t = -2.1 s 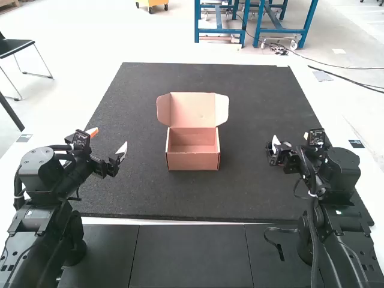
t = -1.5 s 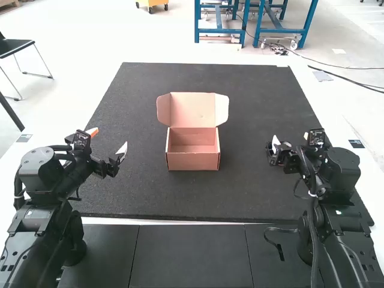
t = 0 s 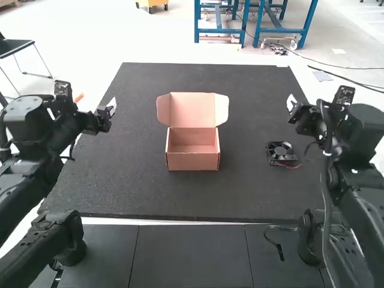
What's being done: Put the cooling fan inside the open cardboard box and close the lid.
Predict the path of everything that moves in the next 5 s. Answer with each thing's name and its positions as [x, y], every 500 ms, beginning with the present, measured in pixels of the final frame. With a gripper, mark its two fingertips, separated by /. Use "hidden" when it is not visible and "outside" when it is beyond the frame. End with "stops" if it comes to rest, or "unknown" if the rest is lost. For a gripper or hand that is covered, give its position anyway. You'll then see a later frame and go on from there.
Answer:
robot's left gripper: [85, 100]/[114, 104] [89, 109]/[115, 108] [142, 104]/[165, 109] [130, 100]/[155, 104] [127, 98]/[153, 103] [128, 98]/[154, 104] [128, 99]/[153, 105] stops
robot's right gripper: [291, 102]/[319, 106] [291, 91]/[318, 99] [283, 113]/[309, 120] [293, 113]/[320, 115] [297, 137]/[321, 138] [295, 146]/[318, 146] [293, 151]/[316, 151] [292, 151]/[314, 152] [292, 150]/[314, 150] [292, 155]/[314, 156] [293, 157]/[307, 157]

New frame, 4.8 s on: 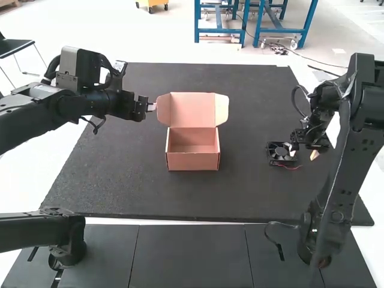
black cooling fan: [282, 154] [282, 154] [281, 144] [279, 132] [264, 125] [236, 135] [213, 147] [194, 148] [188, 143] [188, 138] [190, 136]
robot's left gripper: [128, 101]/[153, 106] [127, 103]/[153, 108] [123, 111]/[149, 116] [116, 118]/[142, 126] [110, 118]/[137, 129] [111, 119]/[137, 129] [112, 120]/[138, 130] [113, 117]/[138, 128] stops
robot's right gripper: [293, 157]/[310, 158] [293, 157]/[294, 157] [293, 156]/[293, 156] [292, 130]/[292, 130] [282, 124]/[282, 124] [254, 142]/[254, 142] [224, 151]/[224, 151] [205, 150]/[205, 150] [202, 146]/[202, 146] [199, 138]/[199, 138] [202, 139]/[202, 139]

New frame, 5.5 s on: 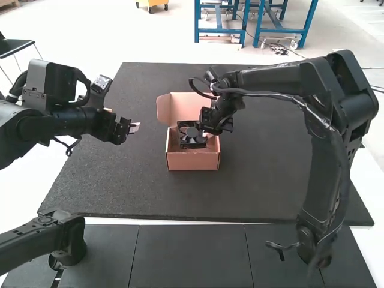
black cooling fan: [192, 134] [193, 139] [193, 145] [192, 150] stops
robot's left gripper: [111, 116]/[137, 126] [111, 116]/[137, 126] [110, 115]/[136, 125] [110, 112]/[137, 120] [114, 102]/[142, 110] [115, 115]/[142, 120] [117, 118]/[143, 123] [122, 117]/[147, 121] [125, 113]/[150, 117] [126, 109]/[151, 113] [136, 109]/[161, 113]
robot's right gripper: [205, 136]/[205, 136] [206, 142]/[206, 142] [200, 141]/[209, 143] [189, 127]/[206, 130] [204, 104]/[222, 100] [224, 99]/[242, 97] [226, 105]/[245, 103] [222, 108]/[239, 107] [220, 108]/[236, 107] [221, 106]/[234, 106] [223, 106]/[232, 105]

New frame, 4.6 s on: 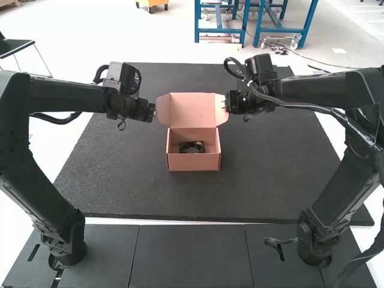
robot's left gripper: [126, 109]/[152, 113] [137, 110]/[162, 113] [137, 110]/[162, 114] [138, 111]/[163, 114] [138, 111]/[163, 115] [142, 114]/[166, 118] [141, 116]/[166, 121] [140, 113]/[165, 117] [141, 114]/[165, 118] stops
robot's right gripper: [222, 106]/[233, 106] [224, 106]/[231, 106] [226, 106]/[228, 105] [224, 105]/[224, 105] [218, 109]/[218, 109] [216, 112]/[216, 112] [218, 119]/[218, 119] [218, 123]/[218, 123] [218, 126]/[218, 126] [216, 129]/[216, 129] [217, 140]/[217, 140]

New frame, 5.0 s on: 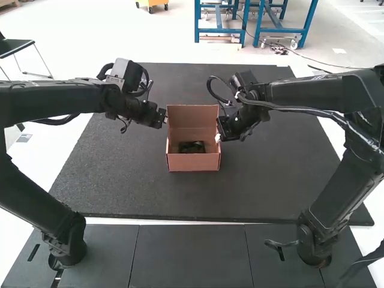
pink cardboard box with lid: [193, 138] [193, 141] [193, 142] [193, 142] [193, 142] [193, 142] [193, 143] [193, 145] [193, 150] stops
robot's left gripper: [140, 116]/[165, 121] [139, 123]/[163, 128] [138, 122]/[162, 127] [130, 108]/[156, 111] [138, 85]/[165, 89] [150, 95]/[176, 100] [155, 102]/[180, 108] [158, 108]/[183, 115] [157, 125]/[180, 133] [156, 139]/[179, 147] [154, 139]/[178, 145]
robot's right gripper: [217, 140]/[217, 140] [218, 146]/[218, 146] [212, 151]/[226, 148] [211, 134]/[231, 130] [227, 116]/[249, 110] [232, 100]/[255, 95] [232, 100]/[255, 95] [232, 100]/[255, 95] [235, 103]/[258, 98] [236, 107]/[260, 103] [236, 107]/[260, 102]

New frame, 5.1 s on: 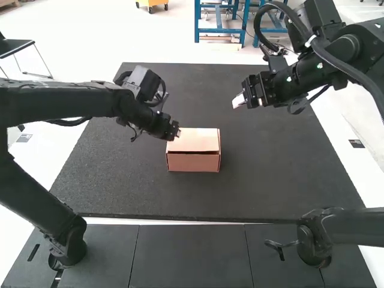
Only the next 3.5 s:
robot's left gripper: [153, 130]/[178, 136] [128, 114]/[155, 116] [108, 113]/[135, 117] [96, 108]/[124, 116] [97, 127]/[124, 133] [99, 135]/[125, 142] [98, 134]/[125, 143] unknown
robot's right gripper: [236, 104]/[260, 100] [233, 91]/[257, 88] [273, 93]/[299, 94] [277, 113]/[303, 110] [271, 133]/[299, 127] [270, 140]/[298, 136] [289, 138]/[318, 140] unknown

